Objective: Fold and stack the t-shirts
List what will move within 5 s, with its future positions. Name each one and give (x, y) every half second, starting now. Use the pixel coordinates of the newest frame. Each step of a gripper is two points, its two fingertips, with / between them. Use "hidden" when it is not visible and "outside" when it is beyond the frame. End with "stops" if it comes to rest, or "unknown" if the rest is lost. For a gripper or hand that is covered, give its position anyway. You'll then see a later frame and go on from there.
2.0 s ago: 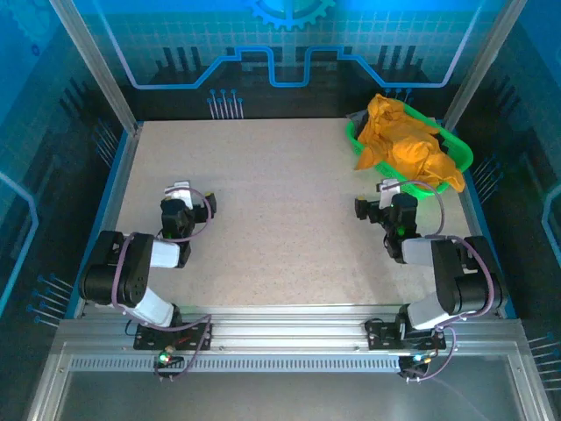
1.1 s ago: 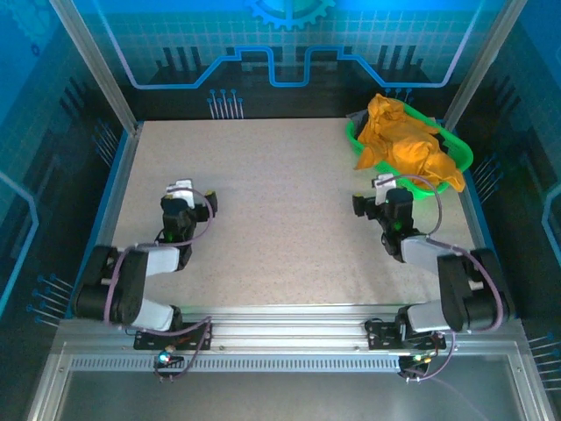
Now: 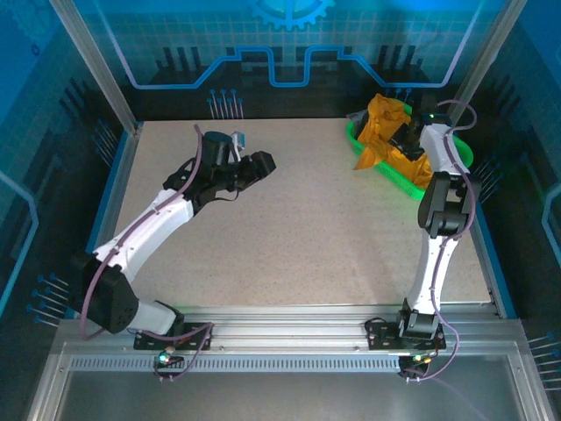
orange t-shirt: (405, 145) (400, 140) (385, 119) (411, 102) (438, 85) (418, 95) (328, 147) (238, 198) stops
black t-shirt: (408, 149) (407, 150) (402, 156) (389, 157) (376, 158) (368, 159) (368, 159) (368, 159) (368, 159) (381, 132) (418, 151)
robot's left gripper: (259, 174)/(274, 165) (258, 175)/(268, 169) (248, 184)/(260, 177) (200, 190)/(214, 180) (206, 201)/(218, 191) (215, 201)/(226, 191) (214, 201)/(226, 191) (212, 206)/(226, 195) (209, 209)/(223, 198) stops
robot's right gripper: (393, 145)/(403, 154) (395, 143)/(395, 143) (376, 72)/(376, 72) (262, 137)/(262, 137) (356, 90)/(356, 90) (446, 38)/(446, 38) (307, 118)/(309, 118) (324, 154)/(353, 164) (336, 174)/(345, 178) (386, 109)/(386, 109) (396, 117)/(414, 128)

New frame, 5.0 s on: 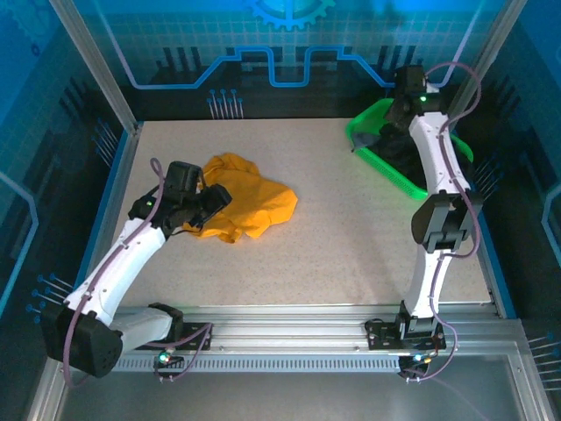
orange t-shirt: (238, 198) (238, 198) (238, 198) (242, 195) (280, 198) (288, 199) (288, 199) (286, 193) (283, 185) (282, 182) (269, 188)
robot's left gripper: (211, 211)/(226, 199) (169, 216)/(180, 198) (174, 214)/(184, 197) (202, 213)/(202, 213) (216, 229)/(223, 217) (217, 222)/(226, 210) (233, 238)/(246, 228) (241, 220)/(241, 220) (226, 172)/(226, 172) (190, 127)/(190, 127) (158, 97)/(158, 97)
robot's right gripper: (396, 116)/(414, 127) (305, 177)/(324, 179) (266, 228)/(284, 230) (292, 198)/(292, 198) (320, 144)/(327, 145) (328, 198)/(344, 199) (325, 217)/(339, 223) (322, 211)/(322, 211) (352, 176)/(352, 176) (390, 140)/(390, 140) (393, 106)/(393, 106)

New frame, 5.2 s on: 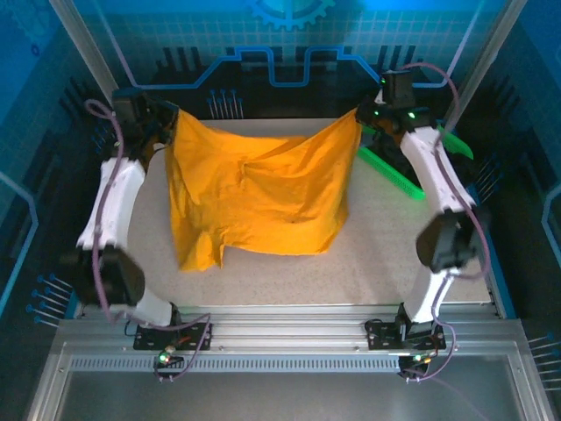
orange t-shirt: (259, 193) (256, 207) (256, 207) (256, 207) (257, 207) (254, 207) (254, 207) (254, 207) (265, 207) (280, 207) (284, 208)
robot's left gripper: (175, 110)/(175, 109) (166, 175)/(174, 162) (159, 225)/(164, 213) (170, 224)/(176, 212) (169, 224)/(175, 213) (170, 227)/(176, 215) (168, 228)/(176, 216) (172, 227)/(180, 215) (195, 221)/(204, 208) (183, 228)/(194, 215) (187, 249)/(199, 237)
robot's right gripper: (361, 111)/(365, 113) (339, 157)/(354, 162) (337, 244)/(348, 248) (346, 229)/(356, 232) (349, 219)/(349, 219) (340, 206)/(340, 206) (323, 201)/(334, 203) (340, 229)/(354, 231) (339, 231)/(340, 231) (392, 230)/(392, 230) (383, 231)/(383, 231)

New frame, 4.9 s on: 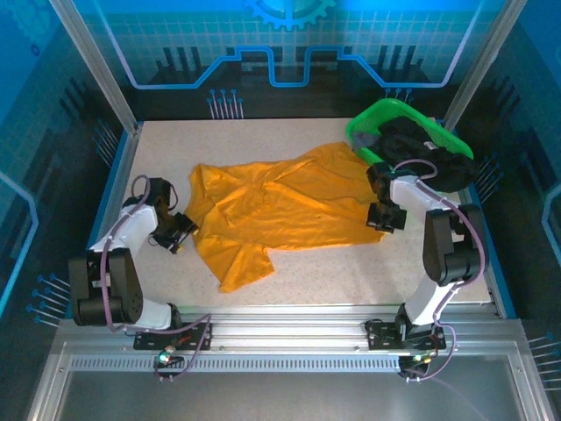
orange t-shirt: (284, 208) (284, 208) (280, 204) (275, 200) (275, 194) (283, 186) (252, 167) (244, 151) (244, 137) (244, 123) (272, 162)
black t-shirt: (424, 157) (424, 157) (424, 157) (424, 157) (428, 157) (436, 159) stops
green plastic basket: (409, 148) (409, 148) (409, 148) (409, 148) (414, 148) (425, 147) stops
robot's left gripper: (183, 245)/(194, 234) (194, 251)/(205, 242) (197, 248)/(198, 248) (194, 228)/(194, 228) (213, 222)/(213, 222) (215, 208)/(216, 207) (168, 139)/(168, 139) (111, 100)/(111, 100) (150, 95)/(150, 95) (109, 62)/(109, 62) (186, 233)/(193, 218)
robot's right gripper: (385, 231)/(385, 231) (381, 231)/(381, 231) (377, 229)/(377, 229) (342, 170)/(342, 170) (358, 155)/(358, 155) (360, 156)/(360, 156) (379, 123)/(379, 123) (407, 107)/(407, 107) (370, 85)/(370, 85) (406, 73)/(406, 73) (371, 210)/(384, 219)

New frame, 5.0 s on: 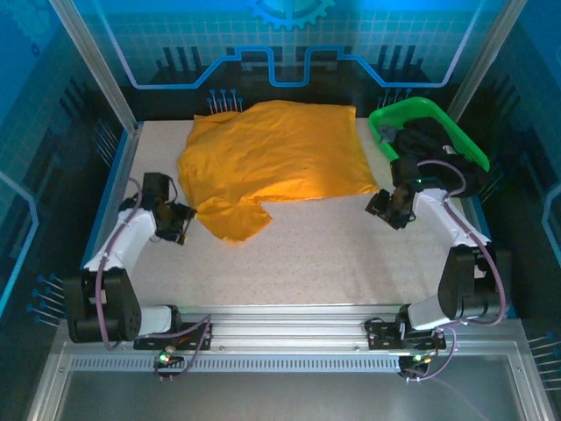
orange t-shirt: (272, 162) (272, 165) (272, 167) (269, 175) (262, 192) (262, 192) (264, 193) (270, 190) (277, 188) (282, 186) (282, 184)
robot's left gripper: (186, 234)/(193, 219) (208, 254)/(217, 240) (234, 246)/(236, 242) (212, 257)/(212, 256) (201, 275)/(201, 275) (202, 273)/(202, 273) (202, 273)/(202, 273) (211, 279)/(211, 279) (224, 211)/(224, 210) (216, 180)/(216, 180) (211, 180)/(211, 180)
robot's right gripper: (371, 211)/(384, 220) (373, 225)/(386, 232) (372, 220)/(385, 227) (379, 217)/(392, 224) (374, 224)/(384, 230) (366, 234)/(373, 239) (372, 238)/(372, 238) (389, 260)/(389, 260) (387, 233)/(387, 233) (385, 216)/(385, 216) (383, 208)/(383, 208)

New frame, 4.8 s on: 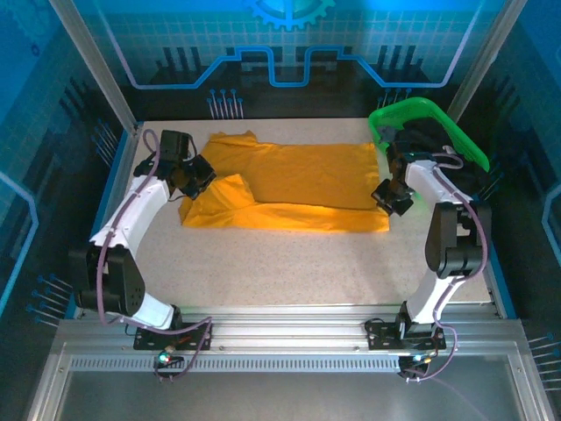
orange t-shirt: (282, 184) (282, 184) (282, 183) (282, 183) (282, 183) (282, 183) (282, 189) (283, 212) (283, 221) stops
robot's left gripper: (212, 179)/(212, 179) (211, 179)/(211, 179) (211, 174)/(212, 173) (181, 208)/(189, 197) (182, 228)/(188, 218) (186, 222)/(186, 222) (180, 228)/(180, 228) (174, 260)/(174, 260) (175, 243)/(182, 231) (245, 220)/(253, 218) (245, 223)/(253, 223)
robot's right gripper: (384, 212)/(384, 212) (382, 205)/(382, 205) (377, 198)/(381, 201) (378, 205)/(392, 215) (377, 224)/(390, 234) (378, 220)/(385, 226) (383, 227)/(383, 227) (391, 260)/(391, 260) (373, 226)/(383, 232) (333, 214)/(341, 217) (332, 218)/(340, 221)

